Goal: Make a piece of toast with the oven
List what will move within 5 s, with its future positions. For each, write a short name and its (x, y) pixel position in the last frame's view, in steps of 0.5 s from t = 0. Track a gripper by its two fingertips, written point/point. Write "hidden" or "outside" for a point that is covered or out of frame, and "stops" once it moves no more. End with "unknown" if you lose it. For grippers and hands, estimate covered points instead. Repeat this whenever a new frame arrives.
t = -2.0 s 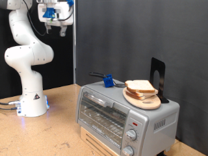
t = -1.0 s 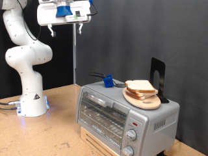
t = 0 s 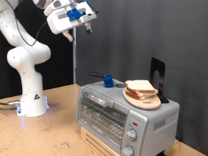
glass oven door with gray handle: (101, 117) (101, 117) (101, 117) (101, 117) (101, 117) (101, 117) (101, 117) (100, 117) (96, 120) (92, 124) (89, 127)
gripper: (74, 40)/(89, 34) (78, 45)/(90, 34) (79, 44)/(92, 30) (78, 59)/(92, 46) (78, 63)/(93, 50) (79, 77)/(94, 65) (78, 92)/(93, 81) (72, 104)/(88, 94) (59, 109)/(77, 99) (48, 117)/(66, 107) (41, 122)/(60, 113)

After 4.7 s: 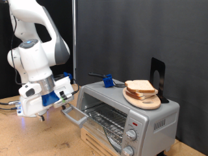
glass oven door with gray handle: (90, 125) (89, 128) (86, 132) (84, 137) (83, 141) (82, 144) (79, 148) stops
gripper: (45, 119)/(63, 110) (39, 124)/(58, 115) (32, 130)/(52, 122) (27, 135)/(47, 128) (21, 145)/(42, 138) (23, 148)/(43, 141) (21, 146)/(42, 138) (18, 144)/(39, 136) (34, 135)/(52, 122) (50, 116)/(64, 99) (57, 106)/(70, 90)

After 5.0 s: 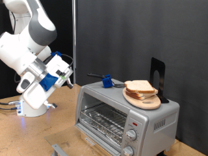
gripper: (57, 106)/(70, 90) (73, 89)/(83, 73) (77, 82)/(85, 69) (93, 65)/(95, 56) (96, 55)/(94, 45) (101, 51)/(98, 46) (103, 45)/(103, 41) (101, 49)/(103, 45) (100, 62)/(102, 58) (104, 71)/(104, 66) (107, 78)/(106, 72)

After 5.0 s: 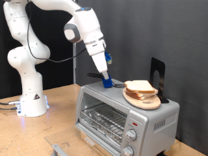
gripper: (107, 78)/(106, 72) (107, 82)/(106, 76) (107, 83)/(106, 77) (107, 85)/(106, 79) (108, 84)/(107, 79) (108, 83)/(108, 79) (108, 84)/(108, 80) (109, 85)/(108, 79) stops

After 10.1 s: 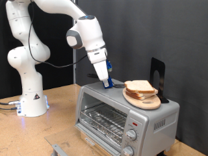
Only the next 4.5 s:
spatula with black handle and blue block: (109, 82) (109, 82) (109, 82) (109, 82) (109, 82) (109, 81) (110, 80) (110, 78) (110, 72) (104, 68)
gripper: (107, 85)/(106, 79) (108, 85)/(106, 79) (107, 86)/(106, 79) (108, 86)/(106, 79) (108, 86)/(107, 79) (108, 85)/(107, 80) (108, 84)/(107, 81) (110, 80)/(109, 77) (105, 72)/(104, 68) (103, 71)/(104, 67)

